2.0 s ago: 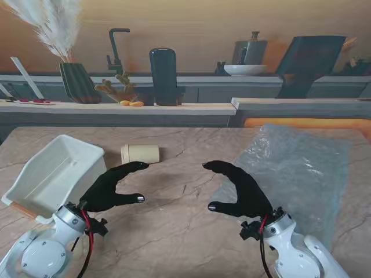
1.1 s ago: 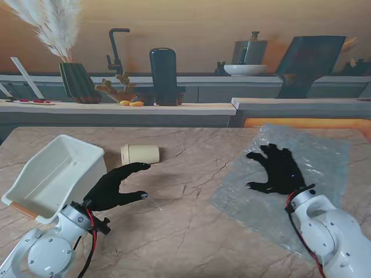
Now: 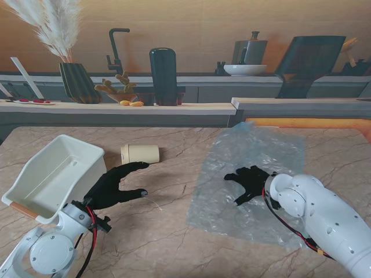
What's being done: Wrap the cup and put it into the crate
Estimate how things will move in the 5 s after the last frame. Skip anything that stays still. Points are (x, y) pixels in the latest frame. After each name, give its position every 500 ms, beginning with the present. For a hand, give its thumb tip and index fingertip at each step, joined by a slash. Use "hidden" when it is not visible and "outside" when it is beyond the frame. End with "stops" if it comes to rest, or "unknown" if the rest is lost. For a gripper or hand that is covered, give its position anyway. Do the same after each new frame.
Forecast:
translucent blue plastic wrap: (253, 184) (232, 185) (220, 181) (217, 183) (216, 187) stops
left hand: (147, 193)/(149, 164) (147, 193)/(148, 164) (148, 192)/(150, 166) (148, 193)/(150, 166) (148, 193)/(151, 166) (149, 193)/(151, 166) (150, 190)/(150, 162) (152, 174)/(150, 148) (150, 160)/(153, 134) (148, 164)/(150, 138) (146, 168)/(147, 143)
right hand: (235, 203)/(224, 178) (218, 212)/(203, 191) (202, 201)/(190, 183) (200, 203)/(189, 184) (199, 203)/(190, 183) (198, 194)/(192, 172) (201, 187)/(197, 161) (206, 193)/(203, 163) (207, 194)/(205, 163) (209, 192)/(207, 163) (210, 191)/(208, 162)

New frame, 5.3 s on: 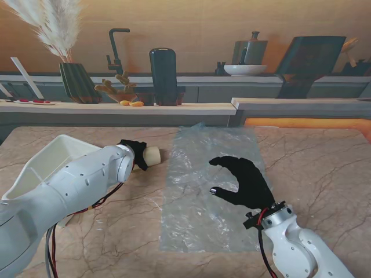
beige cup: (141, 158) (159, 164) (177, 170) (198, 190) (212, 210) (212, 213) (213, 214) (213, 215) (213, 215) (213, 215) (213, 212)
left hand: (146, 170)/(146, 145) (162, 178)/(164, 149) (180, 187)/(184, 153) (201, 209)/(207, 172) (216, 230)/(224, 194) (216, 231)/(224, 197) (221, 230)/(227, 199) (224, 226)/(230, 195) (212, 213)/(217, 187) (210, 219)/(212, 198) (212, 215)/(209, 195)
right hand: (210, 191)/(209, 162) (220, 192)/(221, 162) (230, 194)/(233, 162) (234, 196)/(237, 164) (233, 197)/(236, 165) (232, 196)/(236, 165) (232, 196)/(235, 165) (231, 195)/(234, 165) (226, 216)/(222, 186) (231, 249)/(228, 225) (235, 264)/(222, 237)

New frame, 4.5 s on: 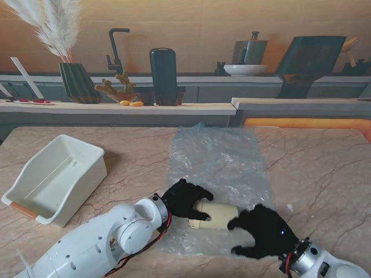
beige cup: (213, 215) (213, 211) (211, 208) (211, 208) (211, 208) (210, 208) (209, 206) (210, 204) (211, 201) stops
translucent blue plastic wrap: (217, 192) (218, 191) (218, 190) (218, 187) (215, 183) (209, 179) (203, 178) (202, 177) (203, 175) stops
left hand: (210, 219)/(212, 199) (212, 215)/(209, 195) (212, 213)/(206, 193) (211, 213)/(209, 193) (212, 210)/(211, 193) (214, 209)/(210, 194) (211, 219)/(209, 195) (208, 222)/(209, 193) (206, 203)/(209, 189) (203, 197)/(208, 186) (201, 191)/(207, 182)
right hand: (232, 251)/(228, 228) (235, 265)/(222, 237) (226, 249)/(217, 229) (225, 238)/(218, 226) (227, 224)/(221, 217) (229, 212)/(224, 204) (228, 207)/(224, 198) (226, 204)/(223, 195) (224, 202)/(221, 191) (219, 207)/(214, 190) (215, 212)/(206, 189)

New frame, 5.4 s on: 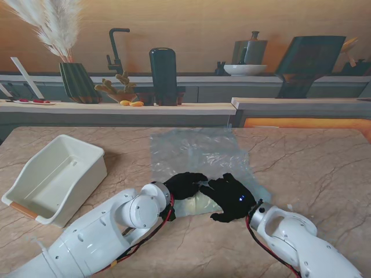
beige cup: (209, 199) (206, 196) (205, 197) (205, 197) (209, 192) (208, 190) (207, 188) (204, 185) stops
translucent blue plastic wrap: (205, 174) (196, 173) (201, 173) (203, 172) (206, 172) (205, 170) (200, 171) (193, 169) (189, 167) (190, 168) (194, 168)
left hand: (199, 186)/(207, 180) (194, 181)/(196, 169) (198, 184)/(198, 162) (193, 209)/(201, 184) (196, 197)/(208, 179) (202, 193)/(204, 177) (203, 186)/(199, 174) (198, 186)/(194, 171) (196, 196)/(200, 169) (194, 196)/(202, 173) (196, 185)/(202, 170)
right hand: (211, 217)/(201, 188) (206, 209)/(194, 182) (204, 211)/(198, 182) (203, 209)/(202, 180) (208, 203)/(209, 177) (212, 204)/(206, 173) (211, 205)/(203, 176) (207, 198)/(196, 171) (207, 197)/(197, 170) (208, 195)/(202, 169) (212, 196)/(205, 170)

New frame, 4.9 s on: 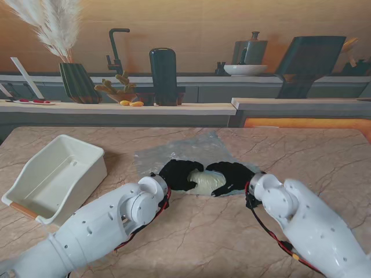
translucent blue plastic wrap: (194, 168) (195, 170) (191, 171) (186, 172) (186, 175) (190, 176) (191, 179) (189, 181) (192, 181) (194, 182) (193, 184)
left hand: (196, 185)/(203, 170) (198, 182)/(201, 169) (199, 179)/(195, 166) (197, 189)/(199, 164) (195, 199)/(204, 174) (198, 186)/(204, 170) (200, 185)/(201, 170) (196, 184)/(194, 170) (193, 195)/(197, 174) (193, 193)/(200, 172) (193, 192)/(200, 174)
right hand: (212, 195)/(206, 169) (211, 204)/(202, 174) (208, 191)/(197, 165) (208, 196)/(198, 167) (209, 197)/(204, 170) (210, 193)/(207, 169) (209, 197)/(201, 170) (207, 195)/(198, 169) (208, 199)/(201, 171) stops

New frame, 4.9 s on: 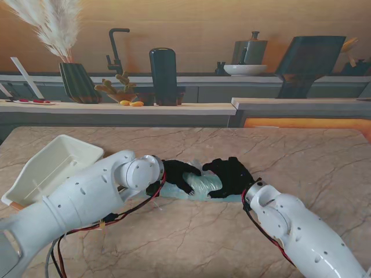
beige cup: (203, 186) (201, 186) (199, 181) (201, 182) (203, 183) (205, 182) (206, 185) (206, 191) (204, 192) (202, 185) (192, 157)
translucent blue plastic wrap: (194, 184) (187, 184) (182, 181) (188, 179) (193, 177) (196, 176) (196, 181) (195, 187) (195, 187) (195, 182) (181, 159)
left hand: (193, 193)/(201, 174) (195, 189)/(197, 173) (190, 176)/(190, 155) (193, 184)/(197, 161) (196, 192)/(204, 167) (198, 194)/(207, 167) (200, 198)/(205, 170) (198, 205)/(204, 176) (195, 209)/(204, 176) (196, 203)/(203, 166) (185, 178)/(188, 136)
right hand: (209, 195)/(203, 168) (211, 202)/(201, 173) (208, 191)/(198, 166) (209, 189)/(204, 169) (210, 188)/(211, 172) (217, 182)/(218, 172) (223, 184)/(226, 172) (229, 185)/(233, 171) (232, 184)/(236, 171) (234, 182)/(238, 170) (234, 181)/(237, 168)

